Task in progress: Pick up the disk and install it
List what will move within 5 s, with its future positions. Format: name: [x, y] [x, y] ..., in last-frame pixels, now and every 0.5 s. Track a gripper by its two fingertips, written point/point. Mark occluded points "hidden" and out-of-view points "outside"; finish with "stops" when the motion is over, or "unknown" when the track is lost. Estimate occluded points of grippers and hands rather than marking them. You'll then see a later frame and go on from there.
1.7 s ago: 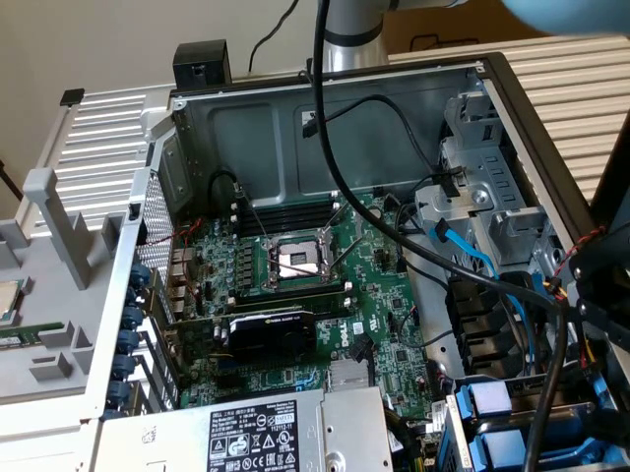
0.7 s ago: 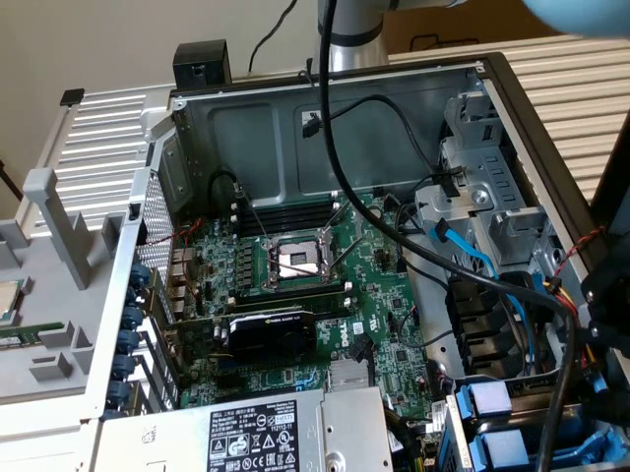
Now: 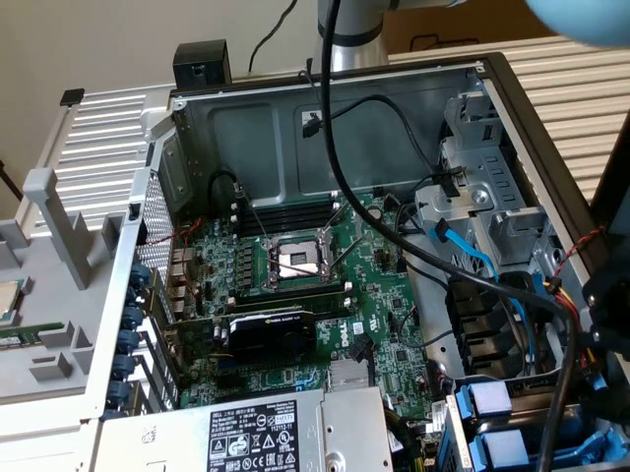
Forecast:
black robot gripper: [581, 407]/[595, 393] [578, 403]/[592, 390] [577, 402]/[590, 388] [576, 403]/[590, 389] [575, 404]/[589, 390] [575, 403]/[589, 390] [573, 400]/[586, 386] [567, 393]/[579, 379] [560, 388]/[571, 373] [552, 381]/[561, 365] [550, 379]/[559, 362]

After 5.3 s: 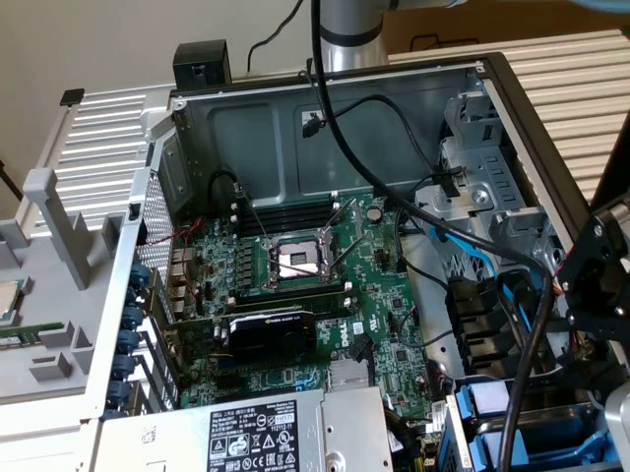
black robot gripper: [550, 379]/[559, 362] [550, 379]/[559, 362] [549, 377]/[558, 360] [547, 374]/[553, 357] [544, 371]/[549, 353] [542, 368]/[545, 350] [539, 365]/[541, 346] [538, 362]/[538, 343] [536, 360]/[535, 341] stops

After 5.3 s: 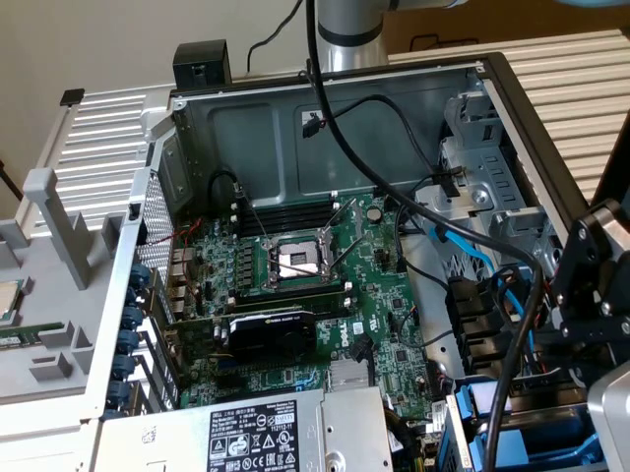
black and blue drive cable connector: [525, 279] [523, 279] [523, 278] [522, 278] [522, 278] [521, 277] [521, 277] [522, 276] [526, 277] [531, 277] [542, 277]
black robot gripper: [534, 357]/[532, 338] [533, 357]/[530, 338] [532, 357]/[529, 338] [532, 357]/[529, 338] [532, 357]/[528, 338] [532, 357]/[527, 338] [532, 356]/[528, 338] [534, 355]/[531, 336] [539, 354]/[535, 336] [543, 354]/[538, 335] [553, 348]/[545, 327]

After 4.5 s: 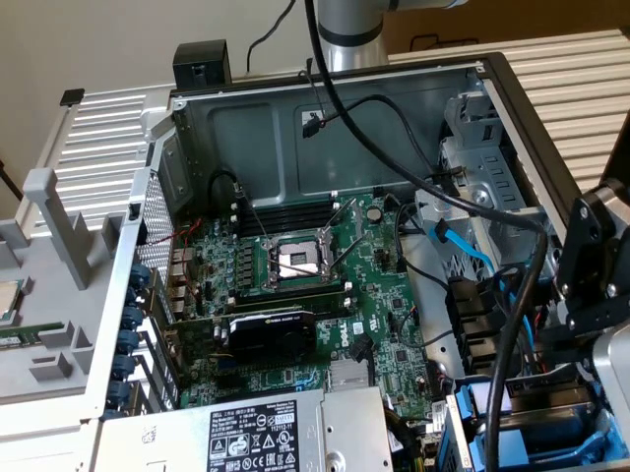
black and blue drive cable connector: [531, 277] [542, 277] [549, 277] [553, 277] [552, 282] [552, 287] [553, 291] stops
black robot gripper: [543, 354]/[538, 335] [553, 348]/[545, 327] [559, 347]/[551, 324] [564, 349]/[556, 325] [569, 359]/[560, 337] [574, 369]/[564, 348] [580, 374]/[571, 353] [590, 377]/[582, 354] [595, 377]/[585, 354] [596, 376]/[586, 352] [595, 372]/[584, 348]

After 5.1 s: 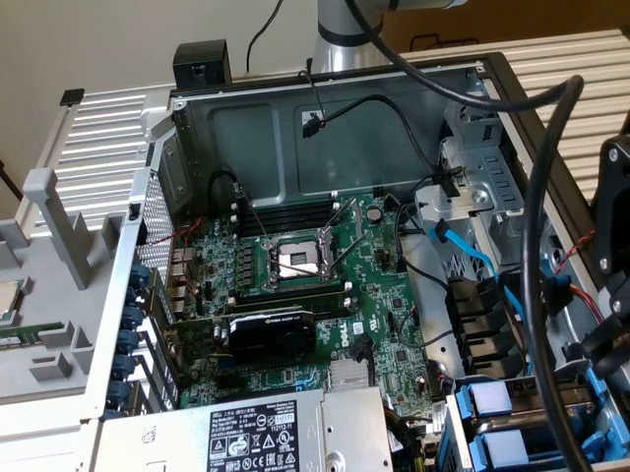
black and blue drive cable connector: [556, 292] [557, 291] [557, 291] [558, 290] [557, 287] [556, 284] [554, 281] stops
black robot gripper: [595, 372]/[584, 347] [595, 371]/[584, 347] [595, 371]/[584, 347] [595, 371]/[584, 347] [593, 366]/[582, 343] [592, 361]/[581, 338] [591, 356]/[579, 333] [587, 357]/[575, 335] stops

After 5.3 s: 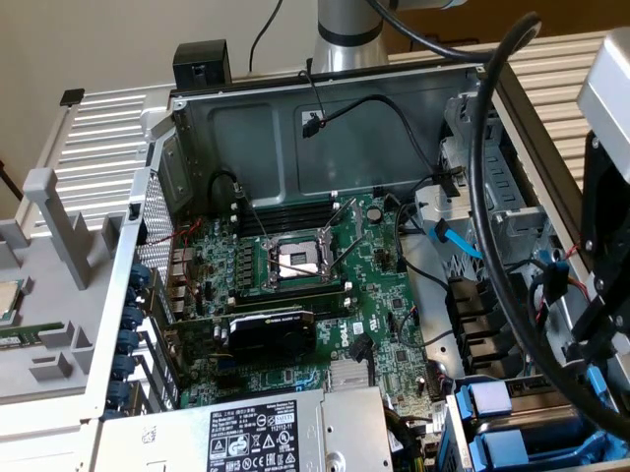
black and blue drive cable connector: [554, 278] [561, 281] [564, 282] [564, 281] [561, 275] [559, 272] [558, 271] [558, 270] [557, 269] [556, 267] [554, 265]
black robot gripper: [584, 357]/[572, 334] [591, 354]/[580, 333] [598, 347]/[587, 325] [603, 336]/[590, 313] [599, 327]/[585, 302] [597, 322]/[582, 297] [596, 321]/[581, 295] [596, 319]/[580, 293] [595, 317]/[579, 291] [593, 315]/[577, 289] [590, 312]/[574, 285]

